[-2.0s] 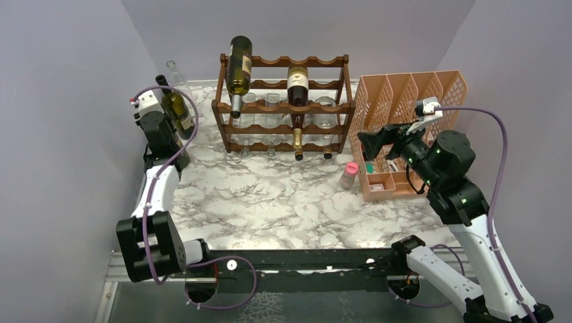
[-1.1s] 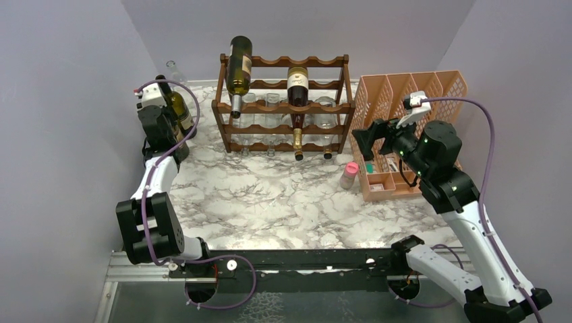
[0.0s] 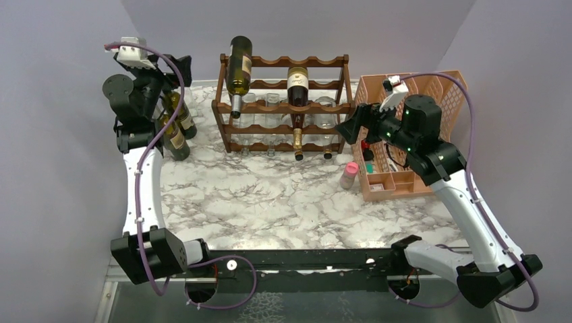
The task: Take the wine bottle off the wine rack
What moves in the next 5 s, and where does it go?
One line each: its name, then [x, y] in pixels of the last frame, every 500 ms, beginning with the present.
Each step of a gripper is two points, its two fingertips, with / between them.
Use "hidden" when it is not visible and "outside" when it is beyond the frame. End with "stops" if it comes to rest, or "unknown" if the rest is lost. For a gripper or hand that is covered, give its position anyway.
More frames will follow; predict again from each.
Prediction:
green wine bottle with silver neck: [239, 71] [239, 71] [239, 71] [239, 71] [239, 72] [238, 74] [235, 78] [233, 114] [235, 165] [238, 193] [243, 196]
robot's left gripper: [157, 54]/[187, 55] [216, 38]/[243, 41] [224, 52]/[250, 51] [226, 65]/[252, 66] [228, 70]/[250, 71] [227, 71]/[250, 72] [222, 67]/[247, 67] [215, 119]/[240, 120] [229, 174]/[250, 172] [234, 194]/[253, 188] [236, 197]/[254, 190]
robot's right gripper: [337, 126]/[360, 122] [340, 130]/[364, 124] [341, 131]/[365, 125] [342, 133]/[366, 127] [342, 132]/[366, 126] [342, 132]/[366, 126] [341, 133]/[364, 126] [330, 138]/[351, 130] [274, 187]/[285, 162] [251, 242]/[244, 213] [227, 245]/[220, 227]

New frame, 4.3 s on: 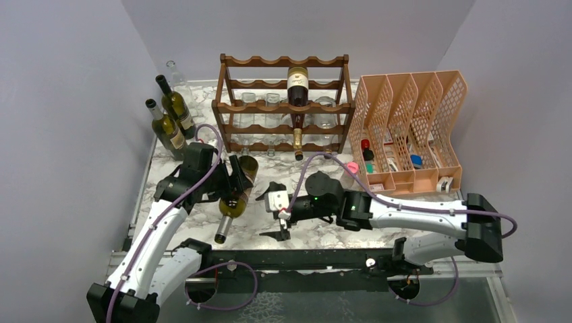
green wine bottle with silver neck: [237, 192] [242, 195] [246, 199] [255, 199] [279, 185] [287, 186] [290, 189] [291, 189] [280, 179] [231, 168] [175, 160]
robot's left gripper: [232, 191]/[252, 185] [235, 197]/[254, 189] [236, 197]/[255, 189] [236, 185]/[258, 178] [249, 159]/[267, 165] [268, 159]/[279, 180] [294, 160]/[302, 175] [296, 160]/[301, 169] [284, 156]/[290, 163] [228, 142]/[238, 143] [158, 140]/[168, 136]
robot's right gripper: [259, 234]/[255, 202] [235, 250]/[225, 227] [222, 237]/[219, 226] [234, 220]/[234, 210] [267, 169]/[271, 161] [276, 156]/[282, 150] [276, 157]/[282, 151] [279, 156]/[284, 151] [283, 153]/[304, 134] [308, 145]/[334, 125] [304, 153]/[328, 133]

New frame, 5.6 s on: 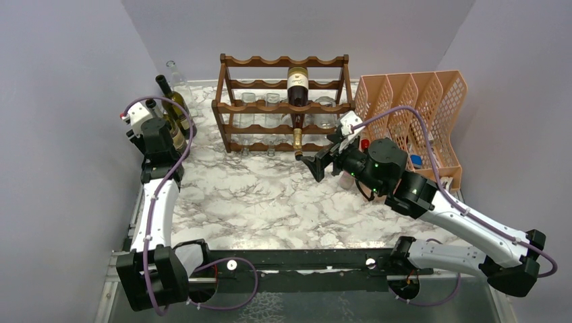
clear glass bottle: [272, 120] [272, 120] [272, 120] [272, 120] [272, 120] [272, 120] [272, 120] [271, 121] [270, 131] [273, 139] [276, 147]
robot's left gripper: [142, 140]/[151, 134] [135, 140]/[160, 126] [134, 133]/[164, 118] [216, 90]/[243, 103] [197, 103]/[229, 108] [198, 104]/[230, 110] [198, 105]/[230, 110] [197, 105]/[230, 110] [198, 106]/[230, 111] [199, 106]/[231, 112] [217, 108]/[246, 118]
robot's right gripper: [302, 156]/[326, 136] [296, 160]/[319, 140] [293, 174]/[315, 155] [270, 176]/[291, 162] [257, 167]/[279, 162] [263, 157]/[281, 155] [262, 152]/[278, 151] [264, 151]/[272, 151] [265, 160]/[273, 159] [272, 172]/[280, 170] [290, 177]/[298, 174]

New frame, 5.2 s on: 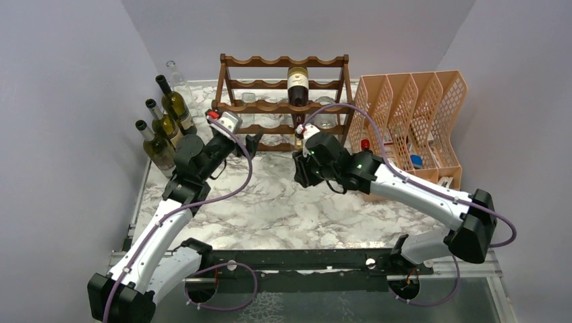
clear glass bottle: [277, 150] [283, 163] [288, 174] [283, 178] [254, 169] [221, 163] [178, 167] [158, 180] [151, 180] [149, 177] [153, 174]
robot's left gripper: [239, 115]/[263, 132] [280, 167]/[293, 193] [292, 169]/[304, 193] [300, 167]/[307, 182] [286, 165]/[297, 180] [227, 144]/[245, 149] [170, 149]/[188, 144] [145, 178]/[160, 166] [135, 181]/[146, 165] [137, 173]/[148, 158] [137, 171]/[152, 153]
robot's right gripper: [296, 177]/[304, 173] [308, 179]/[314, 174] [310, 183]/[316, 178] [311, 183]/[317, 178] [315, 159]/[338, 143] [323, 155]/[348, 141] [327, 154]/[353, 140] [329, 159]/[353, 143] [333, 159]/[356, 143] [328, 160]/[351, 144] [327, 161]/[350, 145]

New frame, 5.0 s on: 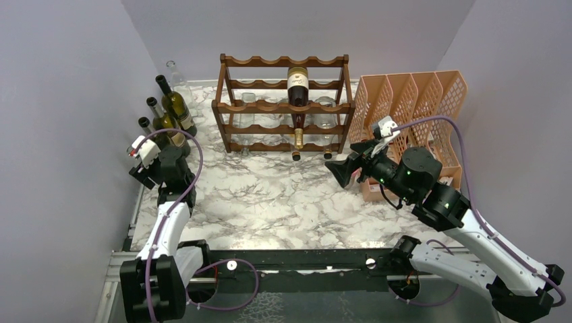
clear glass bottle: [247, 120] [247, 120] [247, 120] [247, 120] [247, 120] [247, 120] [247, 120] [246, 121] [246, 131] [252, 145] [269, 155]
robot's left gripper: [138, 171]/[152, 154] [137, 172]/[157, 150] [141, 153]/[168, 135] [171, 111]/[206, 113] [142, 135]/[176, 126] [136, 142]/[167, 131] [139, 142]/[170, 132] [138, 143]/[169, 132] [139, 142]/[169, 131] [143, 140]/[173, 130] [186, 123]/[216, 125]
robot's right gripper: [327, 161]/[350, 145] [327, 162]/[350, 146] [314, 166]/[336, 150] [261, 191]/[280, 175] [233, 175]/[256, 167] [234, 160]/[253, 156] [234, 152]/[249, 151] [239, 151]/[246, 151] [241, 161]/[248, 161] [253, 175]/[260, 174] [283, 179]/[290, 176]

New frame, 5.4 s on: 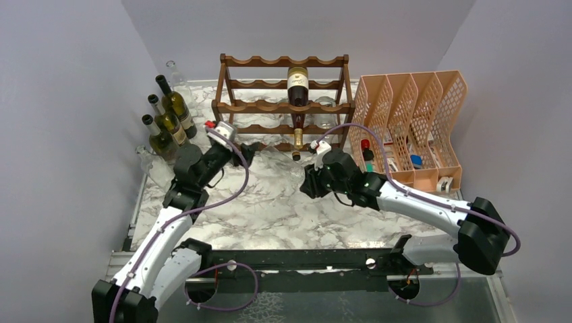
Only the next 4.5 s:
clear glass bottle: [281, 162] [283, 175] [285, 178] [285, 179] [280, 180] [259, 179] [224, 170] [193, 172] [179, 180] [165, 187]
robot's left gripper: [238, 127]/[260, 142] [284, 175]/[292, 202] [296, 173]/[299, 199] [301, 172]/[304, 192] [290, 170]/[296, 187] [268, 161]/[284, 173] [214, 157]/[232, 152] [181, 172]/[196, 161] [160, 180]/[175, 167] [153, 188]/[166, 174]
robot's right gripper: [301, 188]/[308, 184] [308, 193]/[313, 189] [309, 195]/[314, 190] [309, 194]/[315, 189] [305, 181]/[323, 169] [331, 153]/[357, 143] [331, 156]/[357, 146] stops

